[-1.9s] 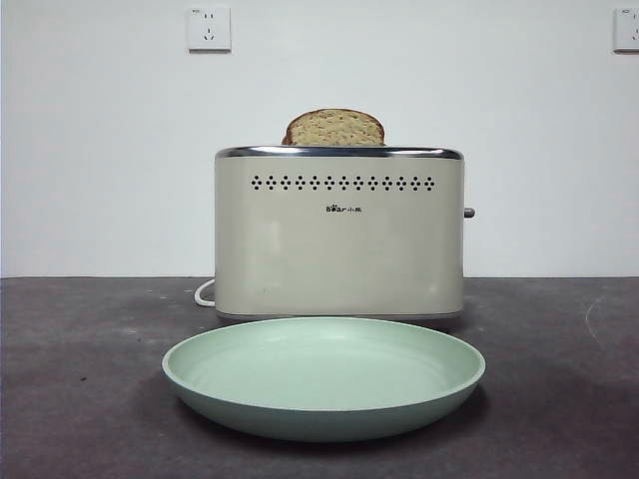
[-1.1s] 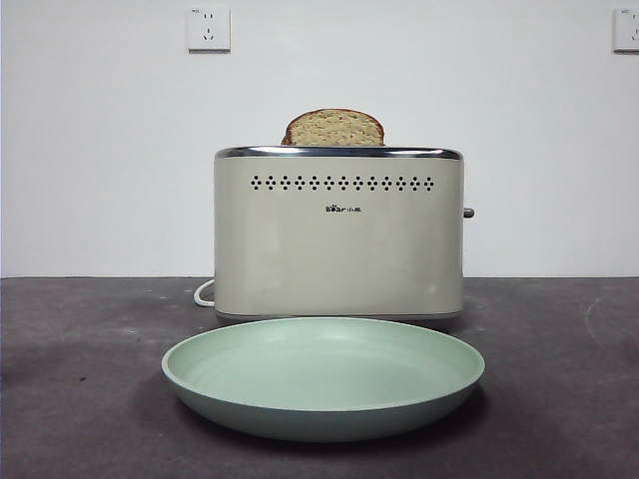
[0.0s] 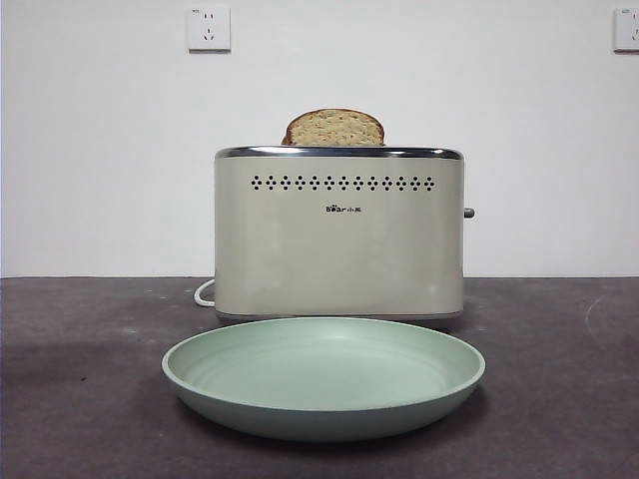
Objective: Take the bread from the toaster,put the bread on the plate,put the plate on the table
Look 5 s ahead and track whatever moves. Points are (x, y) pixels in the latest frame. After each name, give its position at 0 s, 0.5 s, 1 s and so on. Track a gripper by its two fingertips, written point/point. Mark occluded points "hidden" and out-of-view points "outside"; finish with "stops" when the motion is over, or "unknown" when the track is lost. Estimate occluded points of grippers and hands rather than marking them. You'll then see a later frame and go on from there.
slice of bread: (335, 178) (335, 178) (335, 178) (335, 178) (335, 178) (335, 178) (335, 178) (335, 174) (339, 107) (319, 0) hidden
left gripper: outside outside outside outside (223, 24)/(265, 0) (275, 80)/(318, 51) (298, 119)/(341, 99) (316, 129)/(335, 122) (326, 57)/(331, 56) outside outside

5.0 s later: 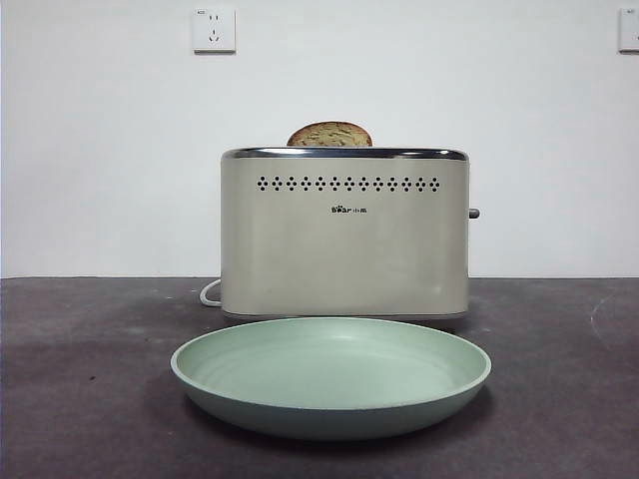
slice of bread: hidden hidden hidden (76, 16) (80, 19) hidden (180, 115) (187, 150) (207, 146) (409, 155) (509, 260)
light green plate: (323, 377) (323, 377) (323, 377) (323, 377) (311, 342) (245, 187) (178, 150) (186, 166) (204, 157) (408, 164) (520, 262)
left gripper: outside outside outside outside outside outside (154, 24)/(165, 11) (150, 79)/(182, 2) outside outside outside
right gripper: outside (604, 108)/(628, 173) (509, 181)/(570, 245) (432, 265)/(512, 316) (415, 325)/(456, 333) (383, 191)/(391, 197) (341, 153)/(350, 160) (353, 163)/(361, 169) (367, 158)/(375, 164) (525, 149)/(535, 155) (614, 233)/(623, 240)

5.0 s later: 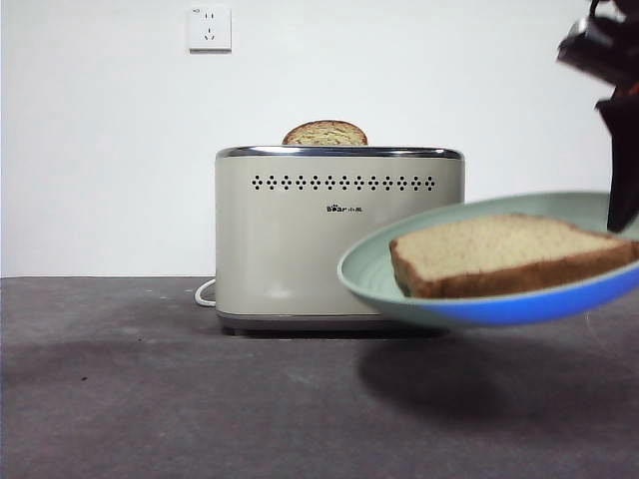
slice of bread: (509, 256) (505, 346) (503, 356) (504, 363) stops
light green plate: (520, 258) (518, 348) (511, 360) (509, 370) stops
right gripper: (614, 230)/(623, 237) (605, 313)/(614, 320) (599, 339)/(608, 346) (594, 359)/(607, 365) (586, 337)/(626, 345) (589, 226)/(637, 243) (612, 13)/(637, 40) outside outside outside outside

